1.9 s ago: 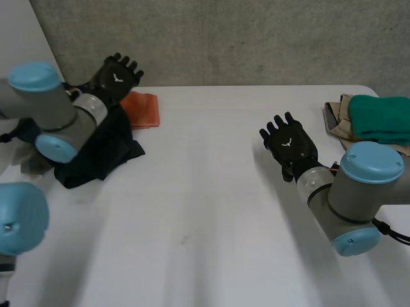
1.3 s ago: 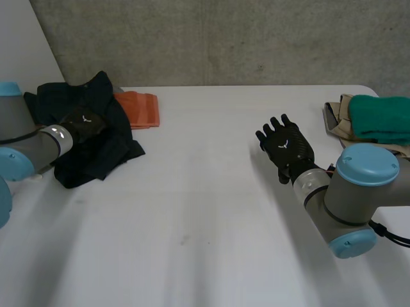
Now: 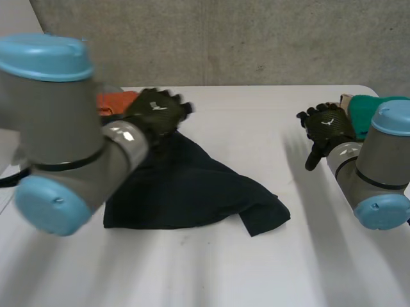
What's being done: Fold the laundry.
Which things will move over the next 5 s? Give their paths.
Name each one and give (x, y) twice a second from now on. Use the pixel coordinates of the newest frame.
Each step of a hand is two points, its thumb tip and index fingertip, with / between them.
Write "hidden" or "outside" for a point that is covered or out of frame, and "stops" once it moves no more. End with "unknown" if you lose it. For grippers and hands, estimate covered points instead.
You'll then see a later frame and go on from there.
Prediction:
dark navy shorts: (179, 179) (173, 178) (119, 149) (198, 167) (217, 169) (213, 165) (195, 61) (214, 123) (225, 160) (223, 160) (219, 155)
left robot hand: (161, 161)/(192, 109) (130, 220)/(154, 182) (89, 95)/(100, 68) (230, 143)/(255, 119) (235, 158)/(261, 135) (194, 152)/(216, 128) outside outside (158, 116)/(169, 63) (152, 199)/(172, 158) (144, 209)/(162, 180)
right robot hand: (309, 168)/(299, 116) (297, 184)/(282, 132) (296, 188)/(279, 136) (318, 172)/(305, 120) (320, 166)/(307, 121) (315, 163)/(301, 127) outside outside (299, 120)/(295, 60) (296, 195)/(279, 155) (292, 205)/(275, 167)

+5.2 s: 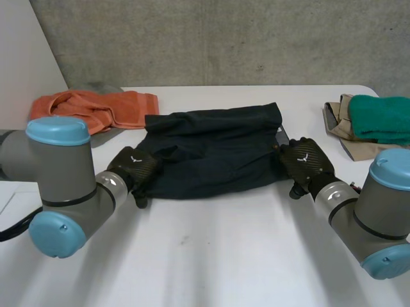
dark navy shorts: (216, 152) (219, 155) (215, 156) (219, 94) (223, 31) (224, 37) (222, 88) (221, 139) (227, 159) (233, 199) (232, 197)
left robot hand: (142, 205)/(158, 179) (141, 185)/(161, 163) (141, 185)/(154, 168) outside outside outside outside (147, 196)/(161, 180) (135, 211)/(159, 189) (137, 227)/(175, 192) (163, 169)/(182, 149)
right robot hand: (294, 196)/(278, 155) (306, 192)/(286, 140) (296, 187)/(286, 168) outside outside outside outside (298, 186)/(286, 166) (310, 201)/(295, 180) (322, 243)/(305, 217) (321, 227)/(298, 205)

